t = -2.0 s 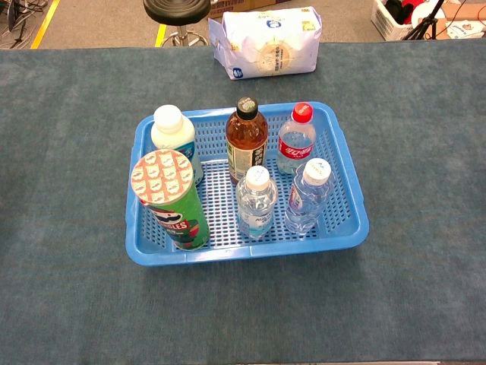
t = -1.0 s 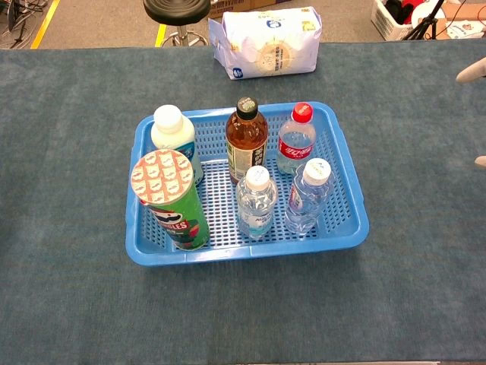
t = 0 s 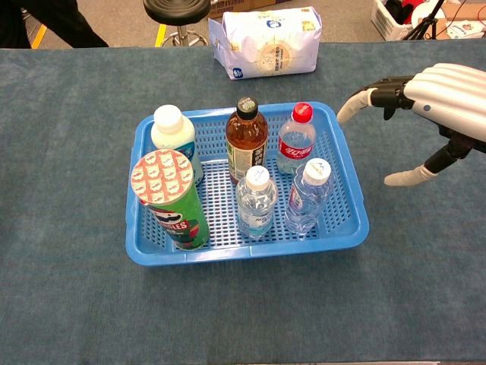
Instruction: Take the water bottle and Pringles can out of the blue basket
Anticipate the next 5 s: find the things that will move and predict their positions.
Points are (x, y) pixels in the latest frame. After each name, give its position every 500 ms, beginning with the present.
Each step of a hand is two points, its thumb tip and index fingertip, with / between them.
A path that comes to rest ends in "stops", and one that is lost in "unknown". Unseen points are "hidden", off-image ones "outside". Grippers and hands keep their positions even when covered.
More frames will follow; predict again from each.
clear Ganten water bottle with pink label: (308, 197) (308, 197) (308, 197) (309, 197) (317, 204) (318, 186) (336, 135) (399, 118) (427, 169) (439, 202) (435, 215)
right robot hand: (386, 181)/(339, 120) (356, 189)/(303, 136) (339, 198)/(282, 149) (331, 207)/(276, 163) (330, 215)/(301, 184) (332, 197)/(306, 162) (351, 149)/(329, 104) (414, 135)/(396, 84) (443, 184)/(430, 137) (458, 214)/(440, 164) (467, 194)/(431, 115)

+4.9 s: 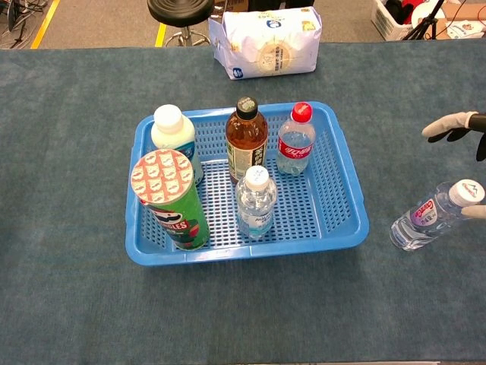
left robot hand: outside outside (21, 195)/(50, 108) (63, 214)/(104, 126) (112, 216)/(161, 136) (134, 217)/(188, 143) (145, 218)/(200, 157) (151, 218)/(203, 166) (152, 217)/(200, 170) (154, 218)/(200, 173) (155, 215)/(199, 163)
right robot hand: (462, 211)/(424, 134) (484, 125)/(458, 40) outside outside outside outside outside outside outside outside outside

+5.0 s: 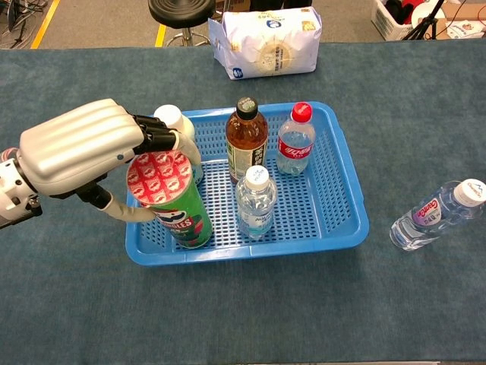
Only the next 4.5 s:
green Pringles can: (170, 197) (131, 158) (84, 130) (56, 126) (34, 164) (43, 175) (53, 157) (51, 153) (48, 153) (47, 159)
left robot hand: (155, 215)/(199, 163) (115, 177)/(152, 126) (57, 148)/(90, 91) (28, 148)/(57, 90) (5, 179)/(33, 130) (26, 188)/(56, 148) (32, 170)/(74, 103) (13, 148)/(47, 83) (2, 135)/(31, 70) outside

